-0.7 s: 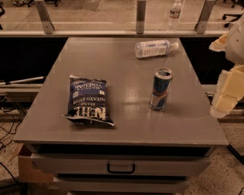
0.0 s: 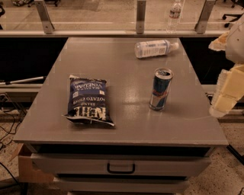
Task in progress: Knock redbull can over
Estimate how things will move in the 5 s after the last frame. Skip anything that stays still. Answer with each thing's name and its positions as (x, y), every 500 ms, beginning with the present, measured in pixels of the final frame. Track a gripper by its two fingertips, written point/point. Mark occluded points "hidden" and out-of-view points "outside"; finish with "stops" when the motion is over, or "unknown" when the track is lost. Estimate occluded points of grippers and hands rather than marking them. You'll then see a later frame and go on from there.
blue and silver Red Bull can: (161, 89) (161, 89) (161, 89) (161, 89) (161, 89) (161, 89) (161, 89) (161, 89) (161, 90) (160, 90) (163, 81)
robot gripper with yellow fingers: (214, 113)/(210, 46) (203, 114)/(198, 50) (192, 113)/(187, 55) (181, 111)/(176, 60) (174, 111)/(170, 64) (169, 111)/(167, 66) (167, 112)/(164, 67) (163, 111)/(161, 70) (157, 104)/(156, 77) (153, 98)/(153, 82) (156, 90)/(156, 75)

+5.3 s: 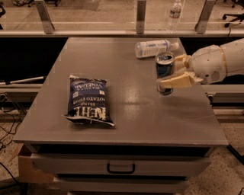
blue and silver Red Bull can: (165, 73) (163, 79) (162, 86) (162, 90) (161, 94) (158, 99) (158, 103) (159, 105) stops
robot gripper with yellow fingers: (159, 83)/(160, 69) (160, 90)/(159, 75) (161, 97)/(159, 81) (161, 102)/(159, 85) (160, 106)/(157, 88) (158, 110)/(154, 93) (159, 114)/(154, 97) (163, 119)/(153, 95) (171, 128)/(148, 85) (173, 128)/(148, 81) (181, 125)/(157, 76)

